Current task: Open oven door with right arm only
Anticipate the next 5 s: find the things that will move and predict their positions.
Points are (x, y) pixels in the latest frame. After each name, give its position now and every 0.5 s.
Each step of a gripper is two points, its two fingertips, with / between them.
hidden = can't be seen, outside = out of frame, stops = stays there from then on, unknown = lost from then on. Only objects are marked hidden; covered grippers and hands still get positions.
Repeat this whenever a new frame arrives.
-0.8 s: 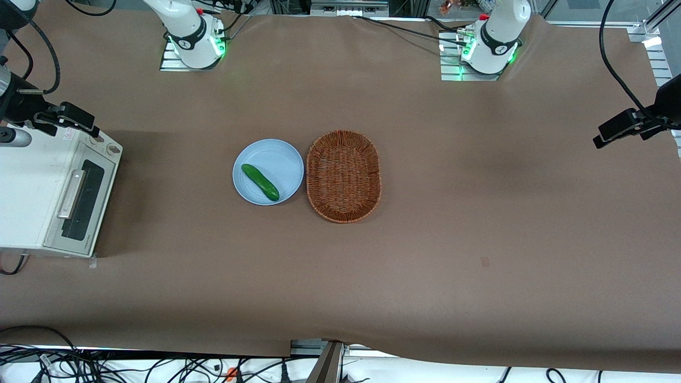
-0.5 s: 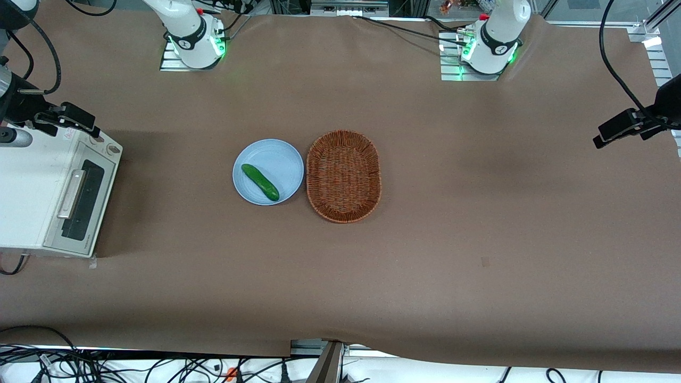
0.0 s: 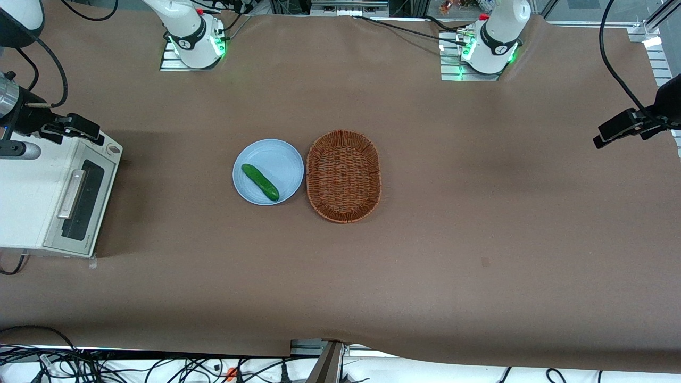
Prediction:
gripper: (63, 141)/(101, 142) (65, 141)/(103, 143) (69, 148)/(106, 149) (88, 142)/(106, 142) (78, 146)/(79, 146) (74, 172)/(74, 172) (73, 187)/(74, 187) (68, 192)/(69, 192) (67, 193)/(68, 193) (67, 193)/(68, 193) (83, 195)/(83, 195)

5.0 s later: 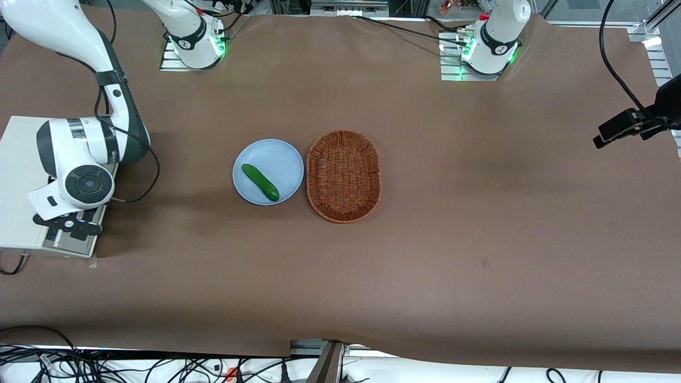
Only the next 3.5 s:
oven door with glass window: (88, 200) (97, 200) (108, 203) (119, 206) (124, 208) stops
gripper: (81, 195)/(81, 195) (104, 199)/(105, 199) (125, 204)/(125, 204) (145, 210)/(145, 210) (155, 213)/(155, 213) (170, 211)/(171, 211) (156, 205)/(168, 206) (62, 160)/(100, 158)

